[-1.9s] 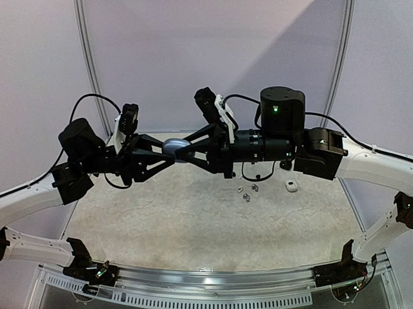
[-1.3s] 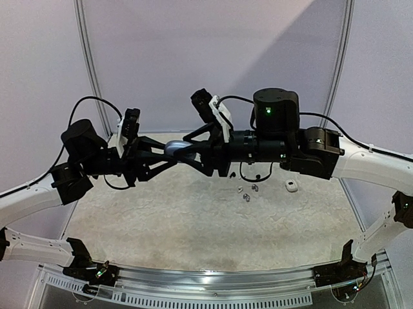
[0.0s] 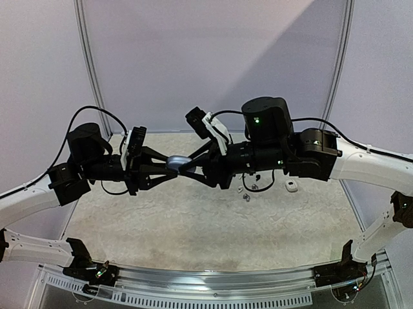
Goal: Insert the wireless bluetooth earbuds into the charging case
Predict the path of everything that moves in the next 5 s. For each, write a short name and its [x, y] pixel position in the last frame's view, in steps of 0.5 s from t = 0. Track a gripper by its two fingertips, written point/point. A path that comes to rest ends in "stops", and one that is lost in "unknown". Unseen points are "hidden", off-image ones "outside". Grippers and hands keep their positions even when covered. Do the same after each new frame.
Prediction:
blue-purple charging case: [181, 165] [180, 168] [180, 171] [177, 169] [172, 162] [171, 160] [171, 162] [171, 167] [173, 168] [178, 166] [186, 158]
robot's left gripper: [177, 165]/[177, 175] [177, 168]/[177, 177] [177, 173]/[176, 182] [176, 172]/[175, 180] [176, 165]/[175, 178] [175, 165]/[174, 173] [175, 164]/[174, 173] [173, 169]/[173, 180] [172, 174]/[172, 184] [172, 164]/[173, 183] [163, 141]/[170, 182]
robot's right gripper: [180, 170]/[187, 161] [182, 172]/[188, 163] [181, 177]/[186, 169] [180, 175]/[184, 167] [175, 163]/[179, 156] [174, 162]/[178, 155] [174, 163]/[181, 152] [173, 172]/[180, 161] [167, 174]/[170, 167] [168, 170]/[173, 164] [185, 159]/[192, 156]

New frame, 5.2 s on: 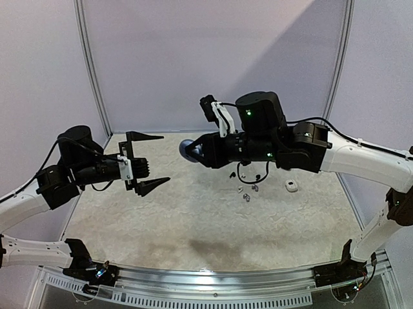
blue-purple charging case: [192, 151] [183, 151] [178, 156] [176, 160] [178, 164] [179, 167] [178, 170] [177, 173] [178, 173] [185, 163] [179, 166]
robot's left gripper: [163, 138]/[169, 180] [178, 136]/[181, 174] [179, 144]/[181, 163] [178, 151]/[181, 172] [182, 158]/[173, 173] [184, 161]/[172, 174] [185, 164]/[172, 177] [184, 169]/[170, 182] [187, 159]/[167, 186] [172, 149]/[167, 174] [177, 160]/[175, 175]
robot's right gripper: [187, 150]/[194, 148] [178, 151]/[185, 150] [173, 153]/[180, 152] [181, 142]/[198, 136] [202, 173]/[205, 141] [192, 182]/[188, 153] [183, 179]/[179, 159] [181, 181]/[177, 167] [182, 182]/[179, 169] [190, 162]/[194, 153] [179, 168]/[184, 161]

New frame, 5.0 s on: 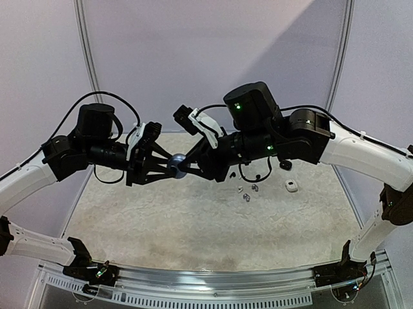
blue-purple charging case: [178, 166] [177, 163] [174, 142] [173, 131] [177, 135] [187, 143] [184, 175] [183, 179] [182, 177] [178, 162] [173, 147]
robot's left gripper: [176, 162]/[175, 175] [176, 164]/[176, 172] [173, 135]/[172, 140] [171, 132]/[170, 137] [171, 132]/[169, 137] [170, 155]/[167, 180] [170, 172]/[166, 192] [176, 172]/[172, 188] [176, 173]/[174, 182] [169, 153]/[168, 159] [163, 141]/[161, 146]
robot's right gripper: [179, 168]/[184, 161] [174, 176]/[188, 155] [180, 151]/[191, 135] [174, 148]/[180, 140] [173, 143]/[177, 137] [189, 158]/[194, 151] [191, 188]/[192, 178] [190, 187]/[192, 177] [189, 189]/[191, 177] [200, 171]/[215, 143] [175, 148]/[183, 134]

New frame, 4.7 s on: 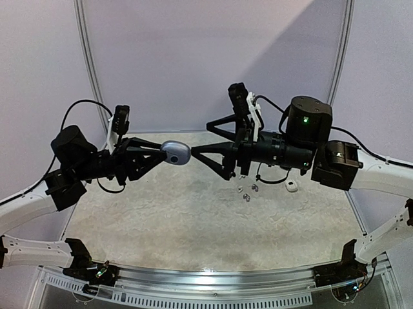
blue-purple charging case: [176, 153] [171, 144] [171, 147] [171, 149] [172, 151] [171, 153] [170, 153] [169, 153] [170, 155] [172, 159] [174, 160]
robot's left gripper: [166, 148]/[165, 153] [162, 141]/[161, 145] [161, 140]/[159, 145] [168, 153]/[167, 169] [168, 152]/[167, 167] [169, 156]/[168, 165] [169, 157]/[168, 165] [170, 156]/[168, 164] [170, 157]/[169, 166] [172, 162]/[172, 171] [173, 165]/[172, 174]
robot's right gripper: [191, 152]/[206, 127] [175, 144]/[181, 134] [172, 146]/[175, 140] [174, 153]/[177, 145] [175, 157]/[178, 147] [173, 158]/[176, 149] [173, 158]/[175, 148] [171, 157]/[174, 148] [171, 157]/[177, 141] [171, 158]/[178, 144] [173, 152]/[181, 139]

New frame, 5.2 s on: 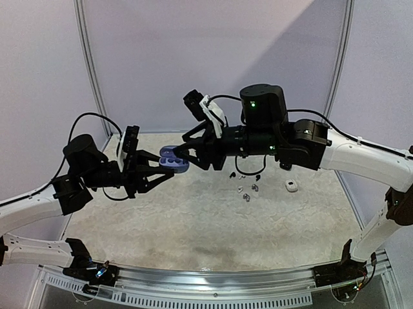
blue-purple charging case: [174, 160] [176, 169] [174, 171] [178, 181] [181, 189] stops
robot's left gripper: [173, 165]/[173, 173] [175, 175]/[175, 181] [172, 176]/[173, 182] [178, 188]/[177, 196] [180, 192]/[179, 201] stops
robot's right gripper: [175, 151]/[184, 138] [183, 141]/[192, 130] [251, 131]/[262, 131] [261, 169]/[269, 166] [260, 182]/[266, 178] [259, 185]/[265, 182] [252, 185]/[259, 182] [250, 182]/[261, 178] [250, 184]/[259, 180] [256, 177]/[260, 176] [256, 181]/[260, 179]

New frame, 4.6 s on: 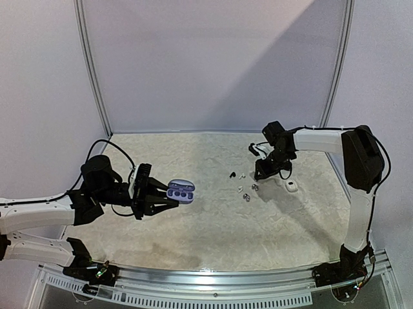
shiny purple earbud: [255, 187] [254, 188] [254, 189] [249, 192] [247, 194] [246, 190] [244, 182] [242, 176] hidden hidden hidden
robot's left gripper: [179, 194]/[177, 203] [179, 194]/[177, 204] [179, 195]/[177, 204] [179, 196]/[177, 205] [178, 197]/[177, 206] [178, 197]/[177, 206] [178, 197]/[177, 207] [177, 189]/[178, 198] [174, 174]/[177, 181] [174, 169]/[176, 176] [174, 169]/[176, 175]
robot's right gripper: [256, 178]/[260, 176] [256, 183]/[260, 181] [255, 187]/[259, 185] [250, 190]/[253, 189] [248, 192]/[251, 192] [246, 193]/[249, 192] [247, 192]/[247, 192] [246, 171]/[246, 171] [200, 134]/[200, 134] [172, 151]/[172, 151] [170, 157]/[170, 157]

